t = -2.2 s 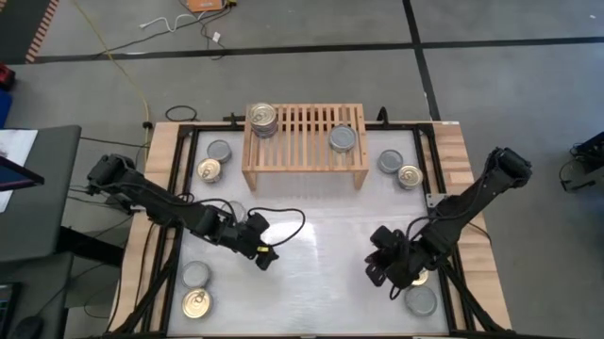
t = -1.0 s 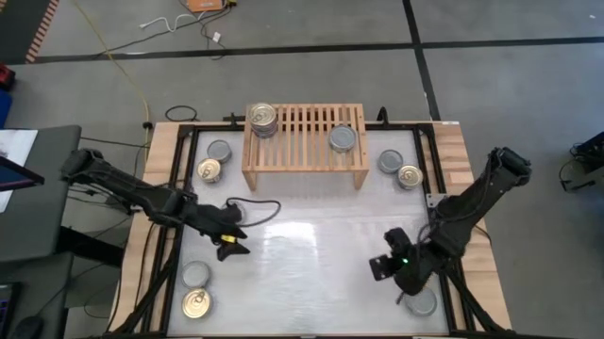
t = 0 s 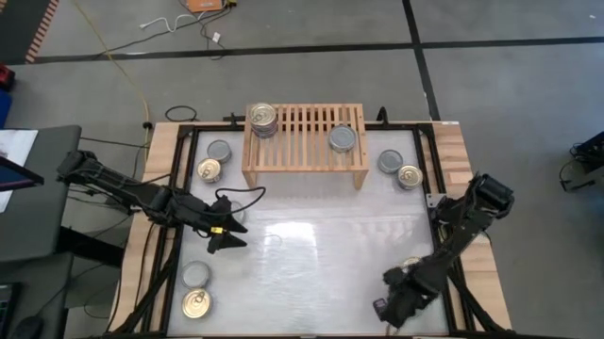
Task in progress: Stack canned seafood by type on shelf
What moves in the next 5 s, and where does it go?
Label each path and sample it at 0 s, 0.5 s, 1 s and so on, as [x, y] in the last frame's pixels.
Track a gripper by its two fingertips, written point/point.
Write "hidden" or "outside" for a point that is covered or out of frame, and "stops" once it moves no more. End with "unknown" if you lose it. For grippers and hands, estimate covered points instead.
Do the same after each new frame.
silver can: hidden hidden [340, 244] [340, 244] [340, 244] [340, 244] [340, 244] [340, 244] [336, 244] [327, 246] [320, 247]
robot's left gripper: [248, 232]/[247, 244] [249, 232]/[248, 244] [249, 231]/[249, 242] [251, 224]/[254, 233] [272, 219]/[278, 228] [301, 225]/[310, 235] [310, 230]/[321, 238] [315, 226]/[325, 233] [321, 235]/[332, 242] [321, 239]/[332, 247] [301, 235]/[314, 244]
robot's right gripper: [393, 304]/[400, 302] [337, 259]/[344, 257] [305, 245]/[310, 242] [349, 239]/[355, 236] [369, 242]/[374, 240] [365, 230]/[369, 229] [360, 234]/[363, 233] [353, 236]/[360, 235] [352, 237]/[359, 236] [344, 244]/[351, 243] [326, 251]/[333, 248]

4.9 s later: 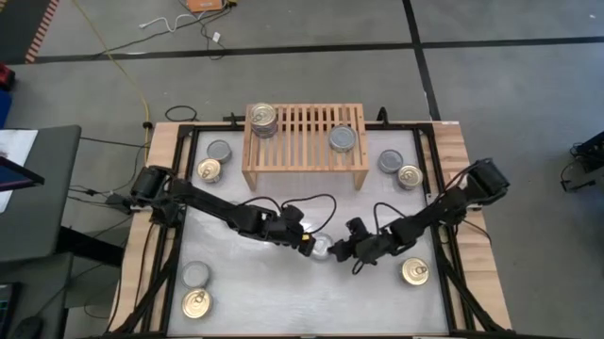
robot's right gripper: [327, 249]/[334, 247] [329, 248]/[334, 246] [327, 239]/[330, 237] [327, 232]/[330, 231] [329, 251]/[333, 250] [328, 235]/[332, 234] [327, 234]/[330, 233] stops

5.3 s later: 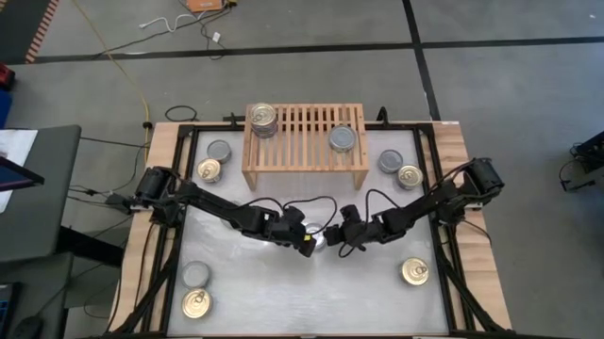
robot's left gripper: [300, 234]/[313, 243] [303, 236]/[316, 245] [304, 236]/[316, 244] [302, 237]/[314, 245] [299, 240]/[311, 248] [298, 248]/[311, 253] [299, 248]/[312, 253] stops

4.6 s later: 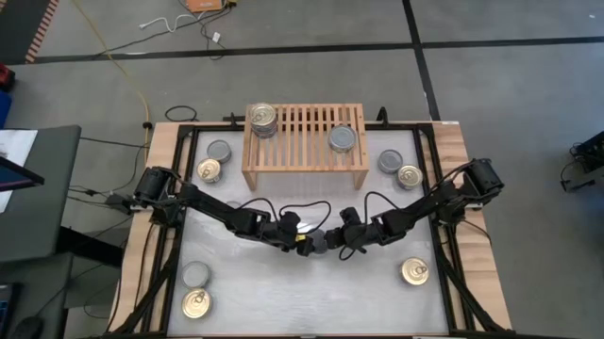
robot's right gripper: [328, 237]/[329, 237] [327, 237]/[328, 237] [326, 237]/[327, 237] [325, 237]/[326, 237] [325, 237]/[326, 237] [325, 238]/[326, 238] [324, 238]/[328, 238] [339, 233]/[345, 231] [345, 229]/[351, 227] [339, 236]/[345, 233] [339, 236]/[346, 234]

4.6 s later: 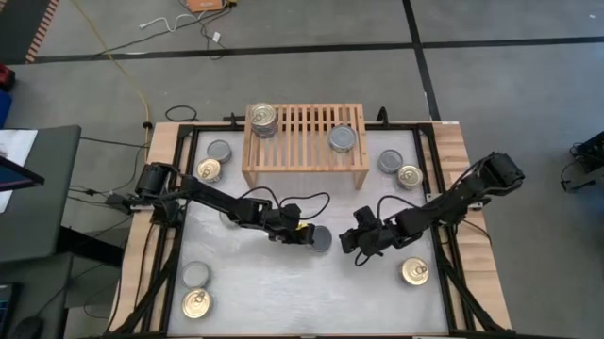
silver can: [319, 239] [320, 239] [320, 238] [325, 237] [332, 228] [329, 188] [326, 148] [332, 132] [343, 133] stops
robot's left gripper: [307, 242]/[312, 242] [307, 241]/[313, 242] [310, 241]/[315, 241] [310, 241]/[315, 241] [323, 238]/[327, 237] [319, 203]/[323, 202] [314, 153]/[319, 151] [326, 135]/[331, 132] [332, 138]/[338, 135] stops
robot's right gripper: [339, 236]/[345, 234] [339, 237]/[345, 234] [340, 236]/[346, 233] [336, 237]/[342, 234] [362, 230]/[369, 227] [359, 231]/[366, 227] [355, 231]/[362, 228] stops

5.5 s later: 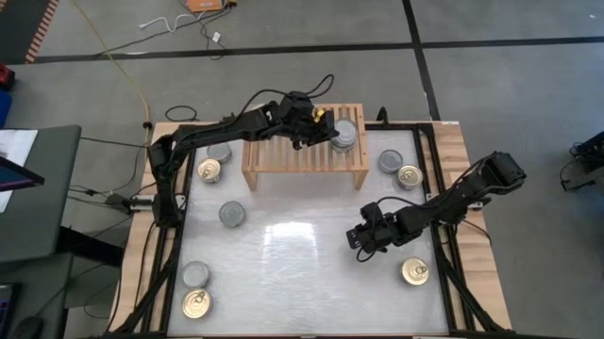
robot's left gripper: [331, 138]/[338, 134] [331, 138]/[338, 134] [332, 140]/[340, 136] [330, 143]/[338, 139] [329, 141]/[337, 136] [330, 135]/[338, 131] [333, 132]/[340, 128] [316, 130]/[324, 128] [274, 151]/[285, 155] [260, 193]/[266, 198] [245, 197]/[247, 206]
robot's right gripper: [352, 231]/[359, 228] [352, 231]/[359, 228] [352, 231]/[359, 228] [353, 232]/[360, 229] [353, 232]/[360, 229] [353, 232]/[360, 229] [353, 232]/[360, 229] [352, 233]/[359, 230] [354, 238]/[360, 234] [364, 230]/[368, 229] [370, 197]/[370, 197]

